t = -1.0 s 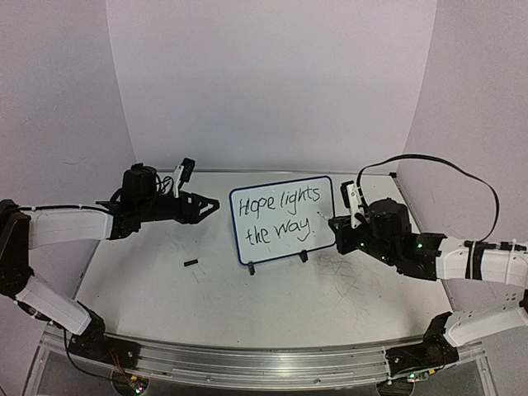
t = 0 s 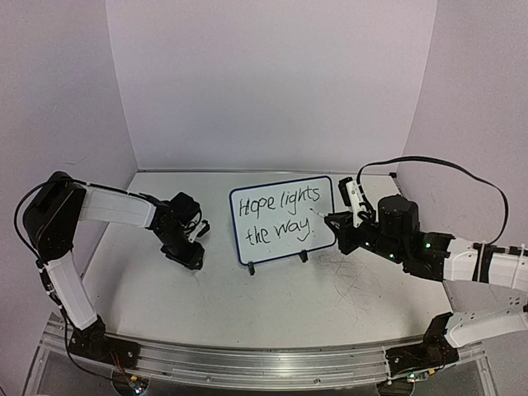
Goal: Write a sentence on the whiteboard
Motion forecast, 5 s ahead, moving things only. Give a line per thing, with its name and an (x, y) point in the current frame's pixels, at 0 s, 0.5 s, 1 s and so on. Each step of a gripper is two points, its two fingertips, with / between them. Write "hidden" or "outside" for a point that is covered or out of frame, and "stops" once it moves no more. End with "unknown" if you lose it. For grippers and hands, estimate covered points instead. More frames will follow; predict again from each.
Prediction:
white marker pen: (327, 218) (325, 219) (317, 218) (282, 210) (267, 220) (262, 226) (260, 228) (251, 231) (244, 234) (238, 234) (216, 223)
left gripper: (200, 267)/(195, 269) (193, 265)/(188, 266) (193, 257)/(190, 258) (222, 228)/(221, 233) (231, 229)/(231, 234) (233, 232)/(234, 237) (234, 233)/(235, 237) (234, 236)/(235, 240) (233, 238)/(233, 242) (228, 241)/(230, 245) (209, 239)/(212, 243)
right gripper: (327, 215)/(324, 220) (325, 216)/(323, 221) (317, 215)/(315, 220) (280, 208)/(280, 213) (266, 218)/(266, 223) (262, 224)/(263, 229) (259, 226)/(261, 231) (249, 230)/(251, 234) (241, 233)/(243, 238) (243, 229)/(245, 233) (281, 184)/(283, 189)

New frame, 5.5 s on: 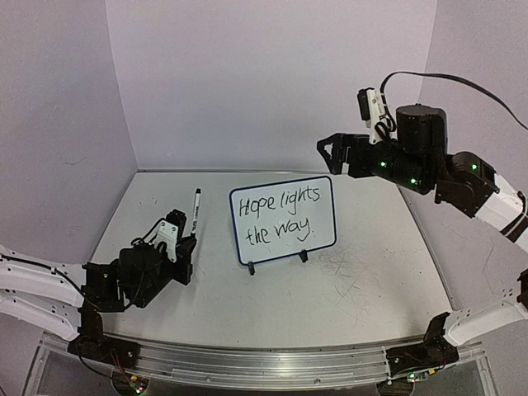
white marker pen: (196, 212) (197, 220) (220, 229) (230, 234) (235, 237) (227, 232) (217, 225) (206, 218) hidden hidden hidden
black marker cap: (193, 238) (194, 246) (211, 253) (220, 256) (225, 259) (219, 254) (211, 248) (203, 242) hidden hidden hidden
left gripper: (191, 237)/(196, 241) (192, 245)/(197, 249) (211, 251)/(214, 257) (220, 254)/(223, 260) (225, 256)/(228, 263) (219, 252)/(222, 258) (210, 247)/(214, 251) (201, 241)/(206, 245) (197, 241)/(201, 244) (193, 241)/(198, 245) (191, 242)/(196, 245)
right gripper: (318, 142)/(318, 148) (300, 159)/(300, 165) (245, 205)/(245, 211) (229, 217)/(230, 223) (229, 220)/(230, 226) (245, 203)/(245, 209) (264, 181)/(263, 187) (282, 159)/(282, 165) (299, 155)/(298, 160) (314, 156)/(313, 161) (323, 156)/(321, 161)

